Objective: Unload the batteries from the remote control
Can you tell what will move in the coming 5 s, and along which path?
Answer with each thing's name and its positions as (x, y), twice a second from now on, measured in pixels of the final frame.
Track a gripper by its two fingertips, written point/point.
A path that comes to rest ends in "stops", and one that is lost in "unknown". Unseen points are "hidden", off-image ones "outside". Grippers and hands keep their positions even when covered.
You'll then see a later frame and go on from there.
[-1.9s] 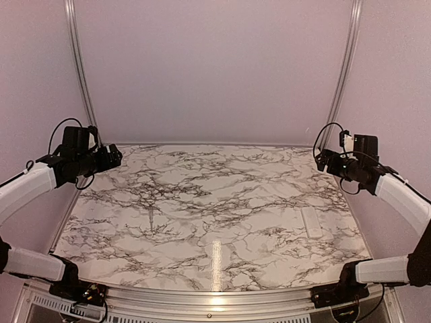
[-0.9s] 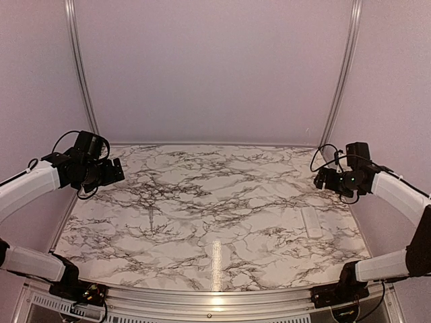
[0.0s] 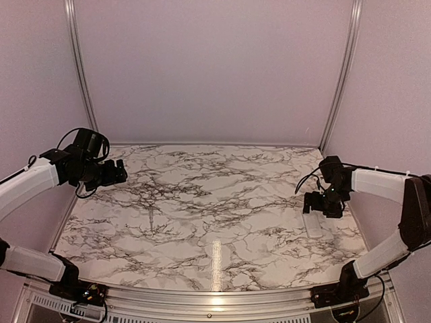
white remote control: (311, 222) (311, 222) (311, 222) (311, 222) (311, 222) (306, 220) (280, 205) (255, 192) (240, 196) (234, 198) (228, 201)
white battery cover: (314, 233) (314, 233) (314, 233) (314, 233) (313, 233) (309, 230) (288, 218) hidden hidden hidden hidden
robot's left gripper: (102, 182)/(126, 175) (106, 183)/(130, 176) (108, 183)/(131, 177) (108, 184)/(131, 178) (109, 184)/(132, 178) (116, 185)/(138, 179) (132, 191)/(152, 184) (151, 196)/(166, 187) (177, 194)/(189, 184) (203, 195)/(211, 185) (216, 201)/(222, 193)
robot's right gripper: (304, 212)/(326, 215) (304, 220)/(324, 224) (305, 228)/(323, 232) (304, 229)/(320, 233) (305, 230)/(319, 232) (303, 230)/(317, 231) (277, 217)/(290, 216) (255, 206)/(267, 202) (242, 210)/(253, 203) (238, 215)/(248, 206) (233, 218)/(243, 207)

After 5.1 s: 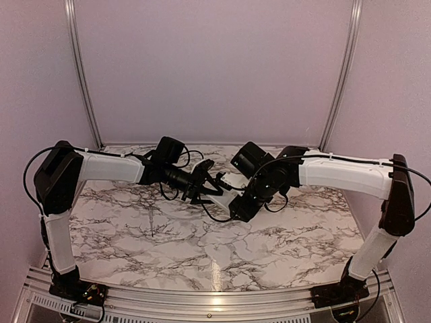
white remote control: (228, 202) (227, 201) (222, 204) (222, 204) (221, 205) (220, 207) (221, 198) (225, 173) (228, 159) stops
white battery cover: hidden hidden hidden hidden hidden (238, 214) (239, 203) (244, 174) (247, 157) stops
robot's left gripper: (217, 202)/(222, 194) (218, 203)/(222, 195) (219, 202)/(223, 194) (220, 203)/(222, 199) (220, 204)/(221, 201) (219, 207)/(220, 204) (216, 204)/(218, 202) (221, 172)/(222, 168) (223, 161)/(222, 158) stops
robot's right gripper: (233, 217)/(243, 205) (233, 215)/(242, 203) (231, 218)/(239, 205) (231, 218)/(239, 204) (231, 219)/(241, 201) (228, 215)/(245, 192) (231, 193)/(254, 178) (241, 149)/(264, 149) (261, 137)/(276, 148) (255, 138)/(265, 151) (245, 150)/(254, 159)

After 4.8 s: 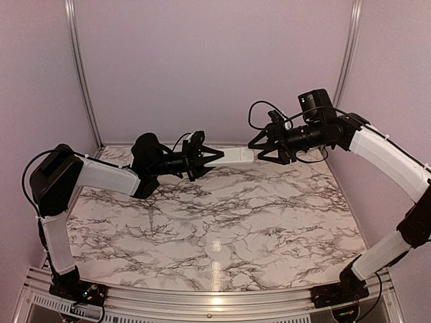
white remote control: (228, 157) (229, 159) (230, 161) (230, 163) (230, 164) (230, 163) (230, 162) (231, 162) (232, 164) (231, 166) (230, 168)
white battery cover: (247, 155) (248, 156) (249, 159) (249, 161) (249, 162) (249, 162) (250, 161) (252, 161) (254, 162) (254, 165) (253, 167)
robot's left gripper: (223, 160)/(223, 156) (225, 162)/(225, 158) (225, 163)/(225, 160) (226, 165)/(226, 162) (226, 165)/(226, 162) (226, 166)/(226, 162) (226, 165)/(226, 162) (225, 164)/(225, 161) (228, 166)/(228, 162) (226, 170)/(226, 167) (225, 168)/(225, 165)
robot's right gripper: (249, 146)/(258, 156) (244, 150)/(251, 158) (244, 154)/(251, 160) (243, 157)/(251, 163) (243, 158)/(251, 164) (244, 160)/(250, 165) (245, 160)/(250, 163) (246, 158)/(250, 162) (252, 161)/(256, 164) stops

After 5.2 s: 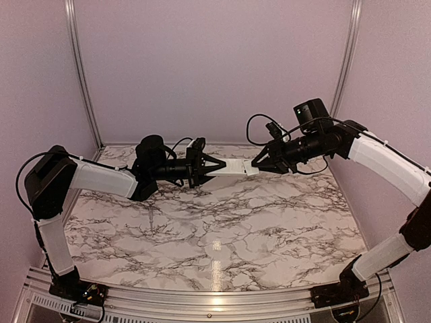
white remote control: (229, 168) (227, 170) (226, 171) (225, 171) (219, 181) (214, 198) (211, 203) (203, 211) (195, 221) (190, 226) (188, 228)
white battery cover: (251, 168) (250, 168) (252, 168) (250, 168) (242, 180) (236, 197) (236, 208) (245, 213) (255, 217) stops
robot's left gripper: (225, 169)/(225, 166) (224, 172)/(224, 168) (222, 172)/(222, 169) (221, 171)/(221, 167) (214, 183)/(215, 180) (210, 198)/(211, 195) (206, 202)/(208, 199) (203, 204)/(205, 202) (192, 219)/(194, 216) (187, 224)/(189, 222) (181, 229)/(187, 224)
robot's right gripper: (253, 164)/(256, 167) (255, 164)/(255, 165) (256, 162)/(256, 162) (255, 160)/(255, 160) (245, 178)/(245, 178) (239, 193)/(239, 193) (239, 198)/(239, 198) (240, 201)/(241, 201) (241, 203)/(244, 204) (240, 198)/(248, 201) (241, 193)/(251, 197)

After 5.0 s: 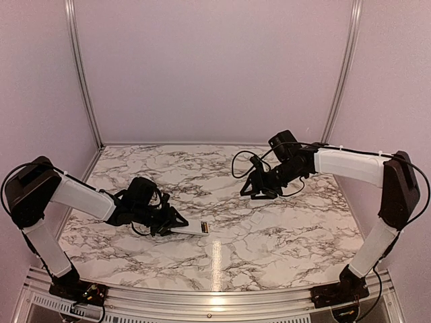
thin clear-handled screwdriver: (151, 221) (151, 221) (151, 221) (151, 221) (151, 221) (151, 221) (151, 221) (158, 212) (181, 197) (209, 185) (215, 187)
robot's left gripper: (182, 229)/(187, 224) (172, 231)/(185, 223) (164, 229)/(180, 224) (151, 222)/(168, 218) (145, 221)/(159, 219) (147, 221)/(157, 220) (148, 222)/(153, 221) (154, 215)/(156, 215) (183, 197)/(185, 198) (210, 187)/(211, 188) (214, 190)/(216, 191)
robot's right gripper: (241, 194)/(251, 197) (240, 190)/(251, 193) (241, 191)/(252, 194) (240, 191)/(255, 194) (239, 189)/(256, 192) (240, 191)/(257, 192) (242, 193)/(259, 193) (243, 193)/(260, 194) (233, 182)/(247, 186) (229, 168)/(240, 180) (225, 166)/(235, 178)

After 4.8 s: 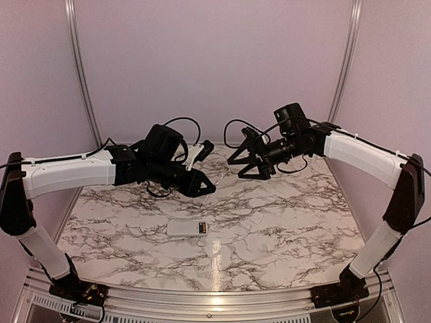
thin clear-handled screwdriver: (215, 186) (216, 189) (218, 192) (221, 194) stops
robot's left gripper: (212, 189)/(214, 190) (214, 191)/(216, 192) (216, 191)/(218, 192) (219, 196)/(221, 198) stops
robot's right gripper: (228, 162)/(238, 175) (221, 173)/(232, 185) (219, 181)/(226, 189) (222, 189)/(225, 193) (224, 192)/(226, 195) stops

